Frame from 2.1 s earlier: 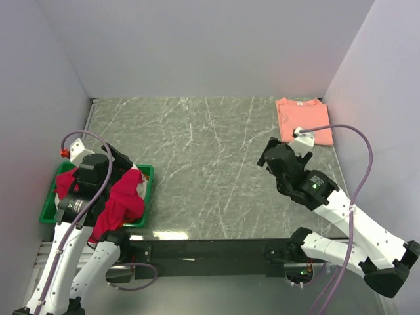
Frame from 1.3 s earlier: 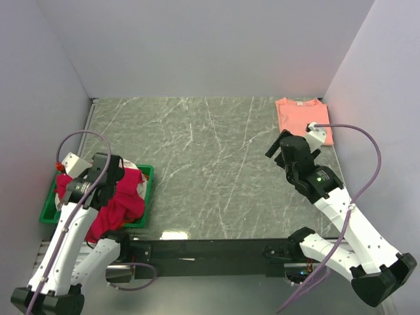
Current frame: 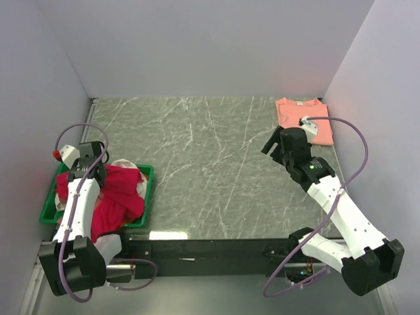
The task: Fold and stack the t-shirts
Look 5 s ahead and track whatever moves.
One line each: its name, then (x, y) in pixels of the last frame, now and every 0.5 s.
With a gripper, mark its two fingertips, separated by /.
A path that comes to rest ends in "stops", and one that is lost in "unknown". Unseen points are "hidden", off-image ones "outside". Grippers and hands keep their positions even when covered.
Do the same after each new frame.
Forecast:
red t-shirt: (105, 197) (104, 184) (122, 149) (195, 104) (227, 147) (225, 159) (225, 159) (225, 159) (225, 159) (222, 158) (221, 158)
robot's left gripper: (94, 180)/(94, 180) (84, 135)/(84, 135) (126, 88)/(126, 88) (186, 49)/(186, 49) (178, 121)/(194, 113) (178, 158)/(193, 152) (185, 179)/(195, 176) (186, 181)/(195, 179) (188, 177)/(188, 177) (171, 162)/(171, 162) (169, 164)/(169, 164)
robot's right gripper: (267, 145)/(284, 154) (265, 144)/(282, 153) (265, 139)/(282, 148) (269, 139)/(286, 148) (278, 142)/(294, 152) (275, 158)/(290, 167) (273, 159)/(288, 169) (274, 160)/(288, 170) (271, 162)/(285, 171) (261, 172)/(271, 177) (257, 172)/(266, 177)

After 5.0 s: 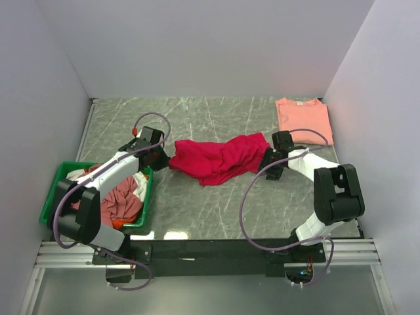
red t-shirt: (221, 158) (221, 158) (216, 158) (217, 146) (220, 128) (233, 129) (242, 142) (202, 161) stops
robot's left gripper: (169, 164)/(169, 164) (168, 164)/(168, 164) (161, 159)/(161, 159) (129, 115)/(129, 115) (102, 106)/(102, 106) (99, 100)/(99, 100) (114, 127)/(114, 127) (128, 147)/(128, 147) (133, 146)/(133, 146) stops
robot's right gripper: (258, 173)/(266, 177) (254, 168)/(261, 172) (259, 169)/(259, 169) (284, 122)/(284, 122) (319, 87)/(319, 87) (371, 58)/(371, 58) (282, 49)/(282, 49) (252, 106)/(263, 109) (264, 169)/(274, 172) (266, 176)/(275, 179) (270, 179)/(273, 181)

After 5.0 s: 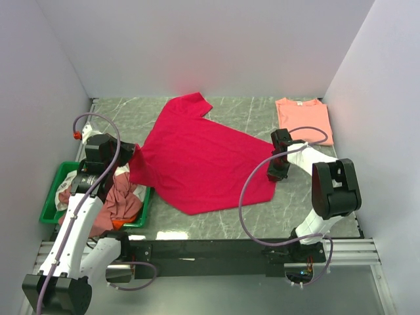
red t-shirt: (202, 161) (203, 159) (205, 148) (207, 137) (215, 141) (219, 146) (212, 148) stops
robot's left gripper: (133, 145)/(133, 145) (127, 137)/(127, 137) (121, 131)/(121, 131) (121, 128)/(121, 128) (102, 135)/(102, 135) (127, 139)/(127, 139) (133, 140)/(133, 140) (133, 142)/(133, 142) stops
robot's right gripper: (271, 180)/(273, 180) (277, 172)/(277, 172) (293, 129)/(293, 129) (286, 110)/(286, 110) (305, 113)/(305, 113) (275, 117)/(281, 119) (275, 157)/(282, 160) (271, 168)/(276, 170) (271, 172)/(275, 174) (270, 173)/(274, 174) (271, 173)/(271, 173)

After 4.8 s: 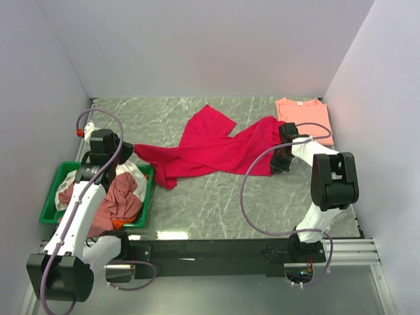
red t-shirt: (212, 148) (208, 146) (222, 119) (319, 131) (333, 153) (286, 137) (241, 144) (233, 157) stops
robot's left gripper: (132, 145)/(132, 145) (133, 136)/(133, 136) (115, 71)/(115, 71) (45, 54)/(45, 54) (126, 81)/(126, 81) (144, 101)/(144, 101) (142, 112)/(142, 112) (167, 148)/(171, 145) (178, 170)/(183, 167) (176, 172)/(181, 170) (175, 172)/(179, 170)
robot's right gripper: (272, 173)/(272, 173) (275, 147)/(275, 147) (310, 70)/(310, 70) (385, 60)/(385, 60) (353, 73)/(353, 73) (292, 45)/(292, 45) (270, 65)/(270, 65) (284, 127)/(284, 127) stops

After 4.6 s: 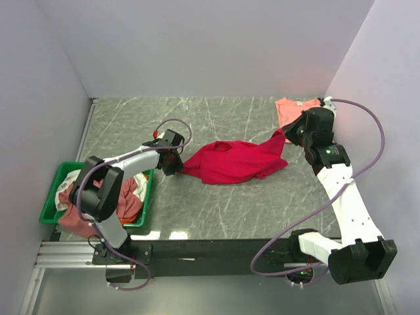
red t-shirt: (234, 161) (234, 160) (234, 155) (228, 124) (240, 124) (238, 141) (234, 104) (242, 125) (228, 163) (234, 178) (234, 177)
robot's left gripper: (175, 173)/(181, 170) (176, 171)/(178, 171) (172, 154)/(172, 154) (130, 84)/(130, 84) (95, 61)/(95, 61) (151, 50)/(151, 50) (124, 32)/(124, 32) (80, 38)/(80, 38) (155, 23)/(155, 23) (190, 106)/(204, 98) (180, 113)/(196, 105)
robot's right gripper: (285, 127)/(285, 127) (286, 128)/(286, 128) (294, 121)/(294, 121) (337, 69)/(337, 69) (392, 68)/(392, 68) (334, 68)/(334, 68) (361, 62)/(361, 62) outside (373, 110)/(373, 110) (325, 122)/(335, 129) (314, 128)/(328, 139)

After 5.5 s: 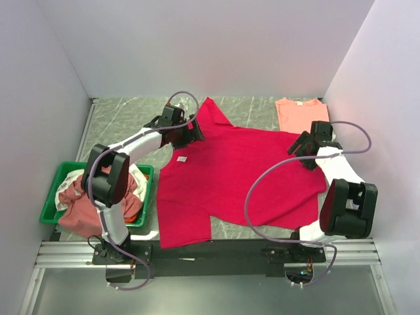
red t-shirt: (234, 177) (234, 177) (235, 166) (236, 161) (236, 161) (236, 161) (236, 160) (240, 153) (243, 151) stops
robot's left gripper: (188, 146)/(204, 140) (184, 149)/(199, 142) (187, 135)/(201, 129) (187, 129)/(199, 123) (181, 124)/(194, 119) (181, 140)/(196, 136) (181, 138)/(196, 134) (188, 130)/(202, 126) (199, 126)/(211, 122) (180, 125)/(196, 120) (190, 137)/(206, 132)
robot's right gripper: (291, 154)/(303, 164) (283, 165)/(294, 174) (281, 159)/(290, 168) (282, 149)/(291, 158) (275, 140)/(285, 148) (270, 152)/(279, 161) (270, 153)/(279, 161) (276, 147)/(284, 156) (283, 144)/(291, 152) (286, 135)/(295, 143) (275, 147)/(285, 155)

